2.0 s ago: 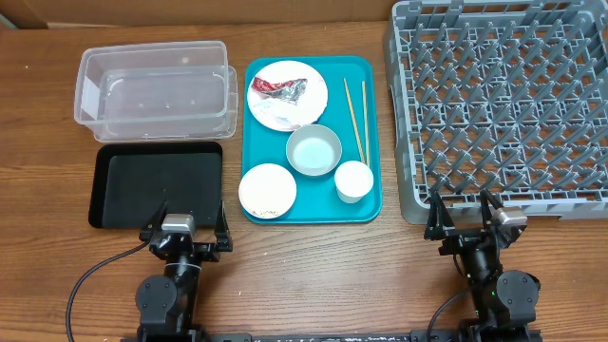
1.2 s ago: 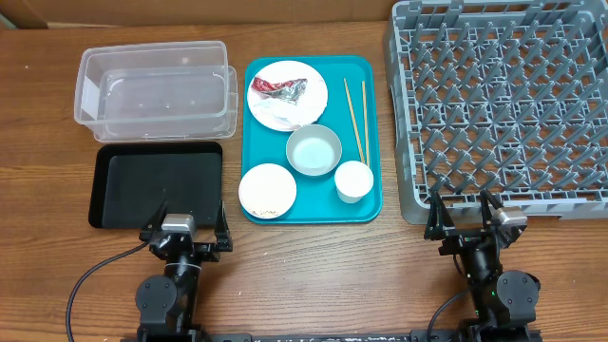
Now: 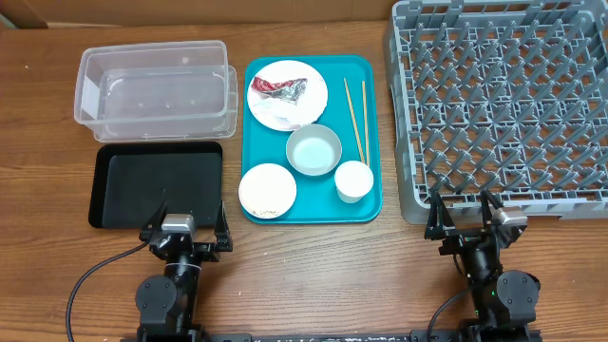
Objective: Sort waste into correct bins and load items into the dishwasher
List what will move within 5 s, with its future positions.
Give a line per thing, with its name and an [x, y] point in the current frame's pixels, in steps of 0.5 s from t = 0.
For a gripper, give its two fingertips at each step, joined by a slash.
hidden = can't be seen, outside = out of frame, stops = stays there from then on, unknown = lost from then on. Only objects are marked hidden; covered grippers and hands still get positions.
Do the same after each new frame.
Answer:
crumpled white napkin: [286, 107] [286, 107] [286, 107] [286, 107] [286, 107] [286, 107] [286, 107] [286, 107] [286, 107] [260, 89] [234, 71]
robot's left gripper: [169, 201]/[220, 201] [166, 202]/[217, 201] [169, 199]/[220, 200] [172, 171]/[227, 182] [190, 88]/[241, 101] [235, 48]/[282, 61] [244, 59]/[287, 55] [253, 98]/[294, 86] [258, 102]/[297, 90] [273, 105]/[293, 99] [284, 90]/[284, 90]
robot's right gripper: [435, 193]/[481, 190] [435, 193]/[481, 190] [436, 192]/[483, 189] [458, 181]/[513, 180] [458, 141]/[516, 141] [424, 126]/[474, 130] [413, 122]/[459, 125] [412, 125]/[459, 129] stops

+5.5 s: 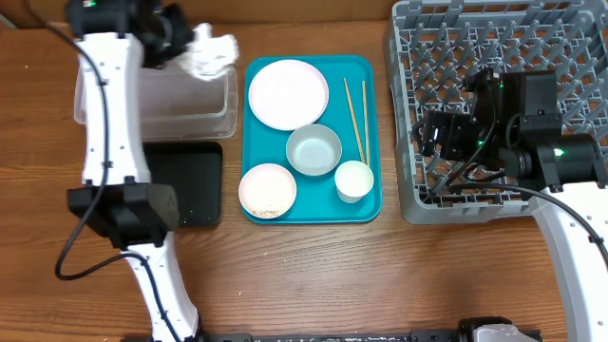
crumpled white napkin: [208, 52] [193, 100] stops
pale pink bowl: [267, 190] [267, 190] [267, 190] [267, 190] [267, 190] [267, 190] [266, 185] [264, 171] [256, 154] [228, 156] [199, 159]
white rice: [267, 197] [267, 197] [267, 197] [267, 197] [267, 197] [267, 197] [266, 193] [263, 177] [254, 161] [224, 173] [193, 185]
robot's left gripper: [181, 48]/[181, 48] [153, 86]/[191, 73] [149, 82]/[185, 68] [215, 111]/[250, 107] [278, 177]/[301, 183] [285, 194]/[300, 199] [290, 197]/[291, 198] [287, 195]/[288, 195] [277, 156]/[278, 156] [220, 154]/[220, 154] [194, 166]/[194, 166]

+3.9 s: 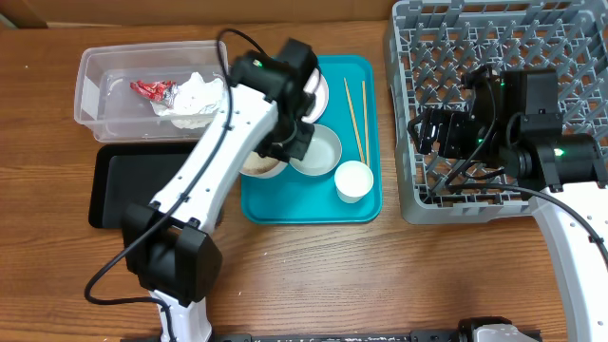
pale pink bowl: [262, 153] [233, 156] [205, 159] [176, 161] [160, 153] [152, 157] [197, 152] [259, 173] [267, 184] stops
white rice: [260, 159] [230, 171] [199, 183] [169, 195] [170, 195] [167, 194] stops
robot's left gripper: [286, 158]/[286, 158] [224, 149]/[224, 149] [201, 166]/[201, 165] [171, 155]/[171, 155] [147, 145]/[147, 145] [140, 148]/[140, 148] [201, 145]/[201, 145] [284, 177]/[284, 177] [279, 190]/[294, 194] [302, 148]/[337, 158] [327, 169]/[343, 175]

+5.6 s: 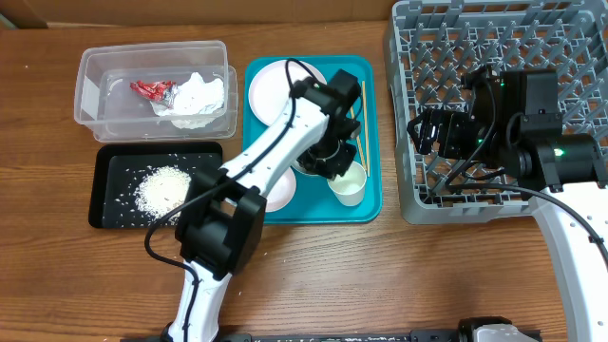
white cup: [348, 183] [329, 140] [327, 101] [337, 98] [342, 98] [366, 103] [415, 115] [447, 149] [441, 171] [438, 188] [438, 189]
robot's left gripper: [332, 176]/[332, 176] [311, 140]/[311, 140] [317, 107]/[317, 107] [331, 107]/[331, 107] [331, 106]/[331, 106] [329, 110]/[330, 100] [310, 95]/[314, 83] [252, 69]/[284, 67] [233, 71]/[268, 69] [229, 74]/[264, 72] [223, 64]/[259, 62]
robot's right gripper: [408, 127]/[453, 131] [380, 108]/[412, 110] [335, 116]/[348, 108] [329, 110]/[341, 97] [332, 110]/[342, 97] [343, 108]/[350, 96] [407, 113]/[428, 124] [443, 151]/[474, 163] [421, 169]/[452, 177] [421, 165]/[458, 176] [373, 114]/[401, 120]

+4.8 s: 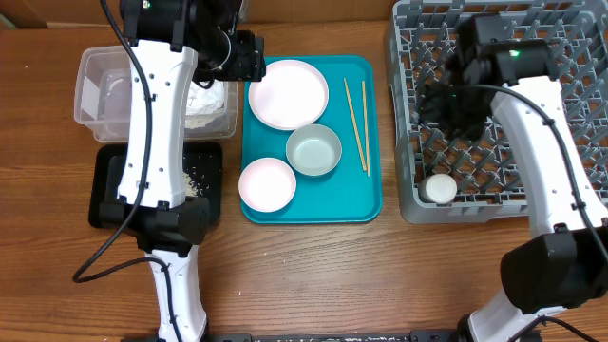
grey bowl: [313, 150] [313, 150] [313, 150] [325, 149] [357, 75] hidden [458, 16] [457, 18] [444, 30] [427, 45] [421, 52]
robot's left gripper: [228, 73]/[264, 71] [178, 52]/[229, 45] [169, 53]/[225, 45] stops
robot's right gripper: [409, 120]/[442, 129] [340, 138]/[363, 142] [340, 150]/[351, 153] [346, 157]/[346, 157] [440, 48]/[440, 48] [480, 12]/[480, 12] [470, 29]/[470, 29] [468, 34]/[468, 34] [454, 44]/[457, 45] [425, 56]/[434, 54] [382, 66]/[410, 60]

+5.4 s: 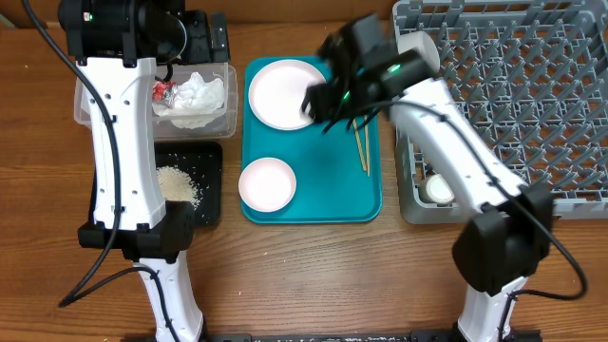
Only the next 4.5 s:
pale pink bowl: [267, 184] [267, 184] [291, 168] [464, 27] [467, 70] [469, 105] [454, 119] [435, 135] hidden [430, 141]
robot's right gripper: [299, 120]/[323, 117] [291, 190]/[299, 190] [324, 166]/[325, 166] [502, 68]/[502, 68] [487, 110]/[487, 110] [480, 122]/[480, 122] [471, 125]/[471, 125] [409, 125]/[444, 128] [311, 76]/[355, 80] [291, 113]/[324, 118]

